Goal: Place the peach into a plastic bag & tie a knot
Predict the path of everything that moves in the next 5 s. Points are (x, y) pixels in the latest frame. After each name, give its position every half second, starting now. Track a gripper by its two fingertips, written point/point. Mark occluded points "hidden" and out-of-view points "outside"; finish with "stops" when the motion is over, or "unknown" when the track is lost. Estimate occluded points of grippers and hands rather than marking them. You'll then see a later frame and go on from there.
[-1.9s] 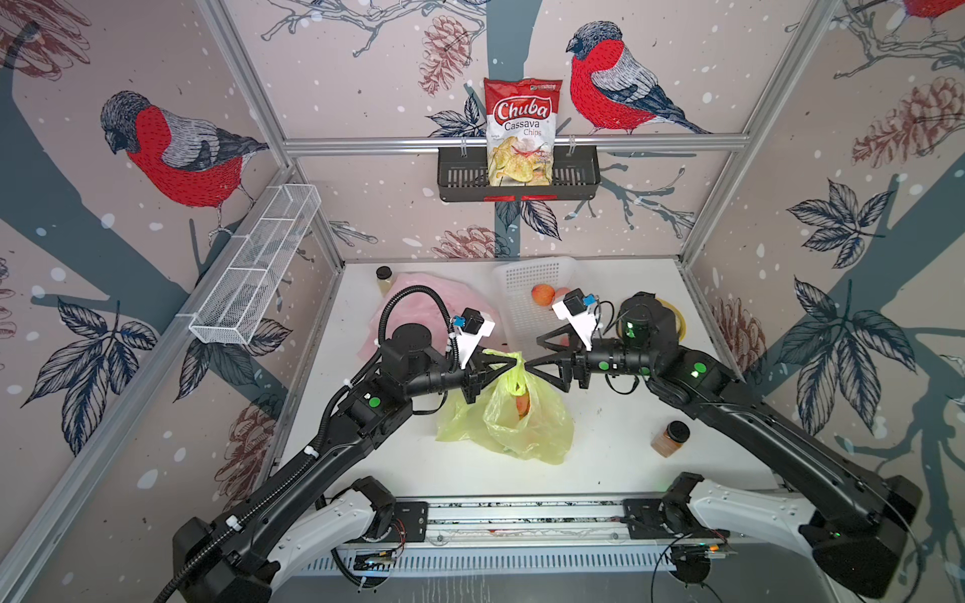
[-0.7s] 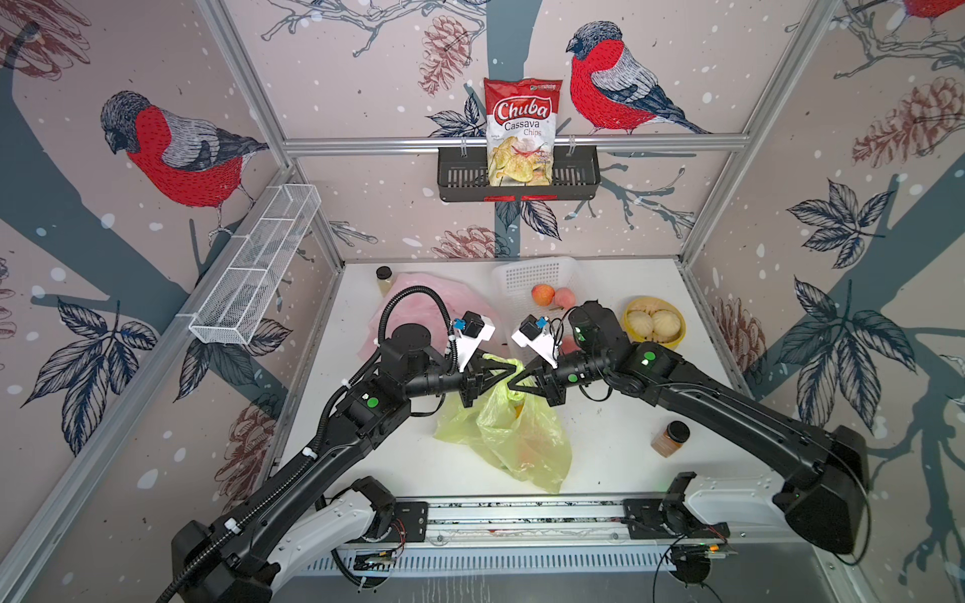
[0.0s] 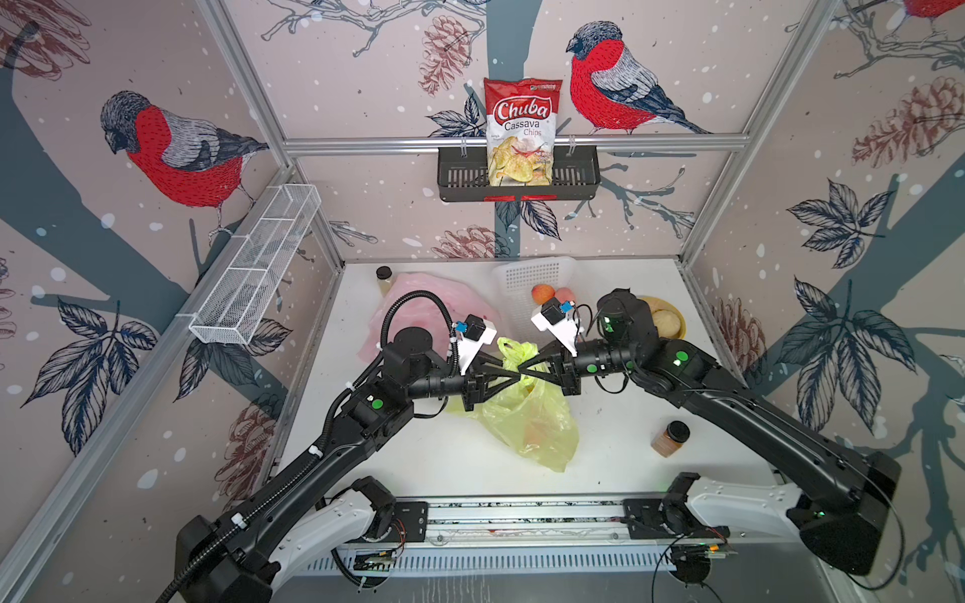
yellow-green plastic bag: (526, 412) (505, 412) (508, 404) (505, 394) (498, 391) (493, 388) (501, 393) (502, 392) (495, 391) stops
peach: (535, 434) (490, 430) (507, 413) (510, 408) (510, 404) (510, 403) (512, 404) (513, 405) (505, 406) stops
robot's left gripper: (516, 369)/(519, 376) (503, 361)/(503, 361) (511, 369)/(512, 370) (517, 370)/(517, 371) (510, 365)/(515, 373) (484, 356)/(495, 373) (489, 353)/(492, 355) (499, 355)/(500, 356) (472, 345)/(478, 350) (470, 336)/(476, 345) (475, 335)/(480, 343)
robot's right gripper: (519, 369)/(519, 368) (519, 372)/(522, 366) (519, 348)/(519, 348) (500, 339)/(500, 338) (490, 336)/(490, 336) (496, 330)/(496, 330) (493, 331)/(493, 331) (481, 328)/(481, 328) stops

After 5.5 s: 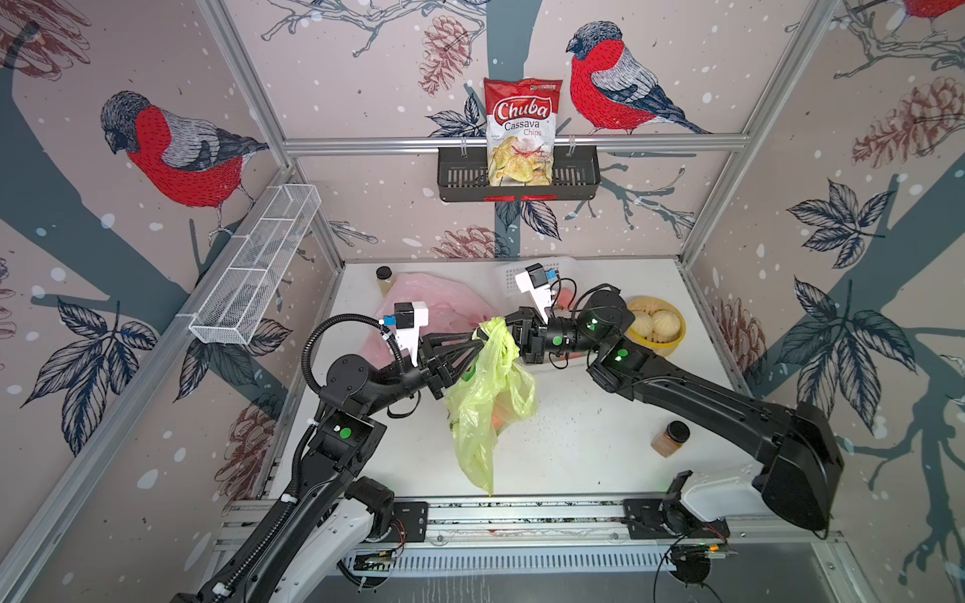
yellow-green plastic bag: (488, 398) (488, 398) (484, 406) (485, 409) (485, 413) (485, 415) (484, 415) (486, 417) (489, 421) stops
robot's left gripper: (477, 335)/(481, 342) (478, 338)/(478, 338) (472, 335)/(473, 335) (477, 355)/(477, 355) (476, 354)/(477, 355) (476, 352)/(476, 352) (476, 352)/(477, 353) (476, 353)/(476, 353) (475, 353)/(476, 353) (462, 332)/(463, 333) (462, 341)/(475, 348)
robot's right gripper: (478, 331)/(478, 331) (477, 333)/(476, 333) (486, 335)/(488, 328) (500, 356)/(514, 345) (503, 368)/(517, 352) (479, 384)/(500, 360) (470, 381)/(493, 356) (469, 372)/(482, 358) (482, 365)/(483, 365) (498, 385)/(499, 384) (496, 382)/(496, 381)

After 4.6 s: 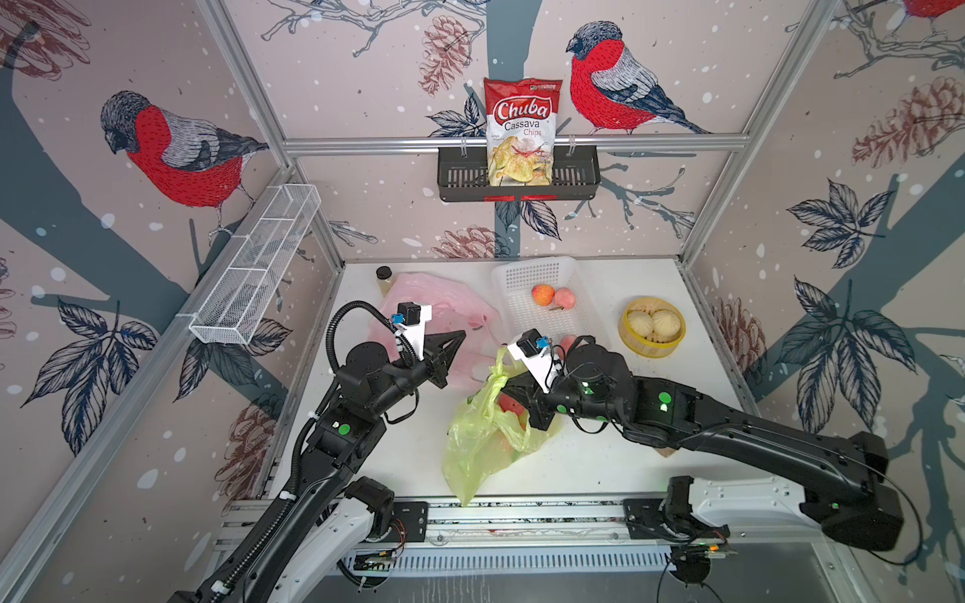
yellow-green plastic bag: (493, 427) (496, 425) (499, 423) (502, 419) (505, 417) (515, 416) (522, 416) stops
peach: (511, 424) (513, 427) (515, 431) (516, 432) (517, 431) (526, 431) (535, 430) stops
robot's left gripper: (464, 333)/(465, 333) (460, 343)/(475, 350) (461, 343)/(478, 351) (472, 346)/(487, 354) (478, 367)/(491, 377) (493, 379)/(504, 388) (524, 395)/(534, 406) (483, 365)/(495, 374) (488, 365)/(492, 372) (496, 366)/(499, 372) (502, 363)/(505, 368)
robot's right gripper: (500, 386)/(500, 386) (496, 379)/(497, 379) (506, 372)/(506, 372) (509, 376)/(509, 376) (523, 377)/(523, 376) (519, 372)/(520, 371) stops

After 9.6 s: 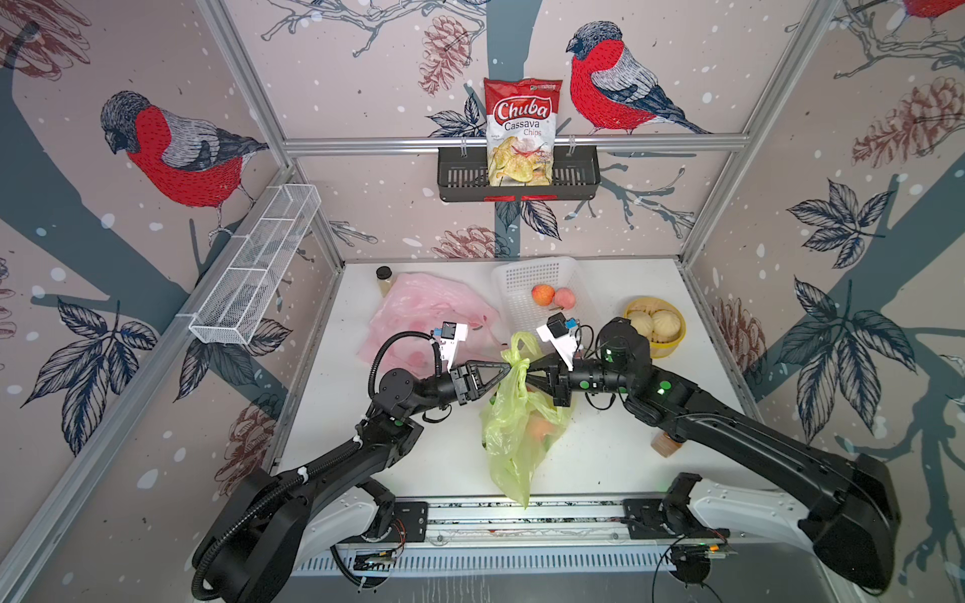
robot's left gripper: (510, 367)/(510, 368) (506, 363)/(506, 363) (496, 354)/(497, 354) (491, 362)/(495, 364) (485, 359)/(487, 362) (490, 353)/(490, 353) (503, 357)/(502, 357) (501, 357)/(501, 357) (495, 351)/(495, 351) (493, 354)/(496, 355) (502, 363)/(504, 365)

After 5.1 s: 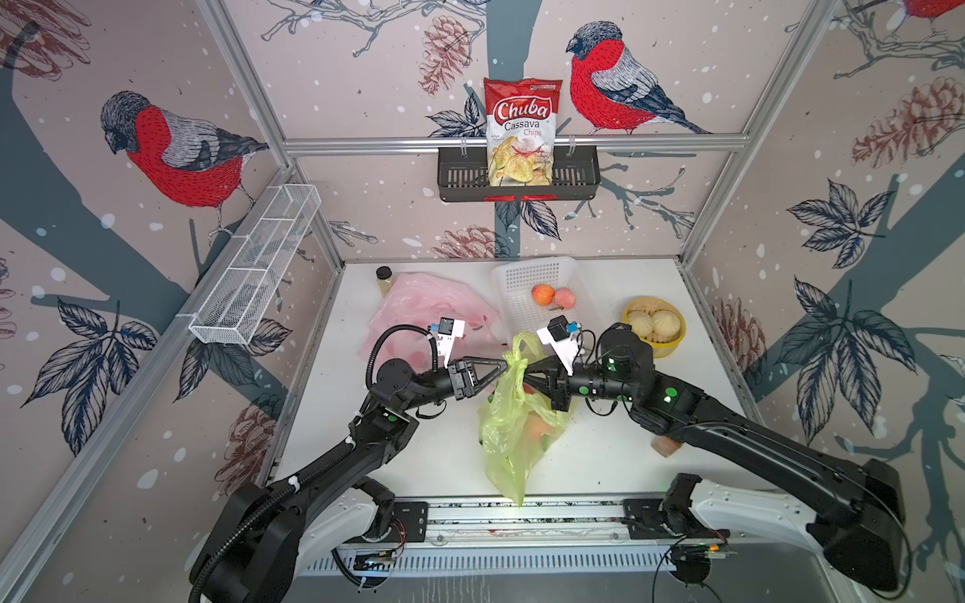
robot's left gripper: (504, 363)/(506, 365) (508, 361)/(508, 361) (496, 347)/(496, 347) (504, 363)/(506, 366) (511, 366)/(512, 368) (507, 361)/(507, 361) (502, 355)/(502, 355) (510, 363)/(512, 368) (509, 353)/(509, 354) (506, 346)/(513, 355) (511, 352)/(537, 380)

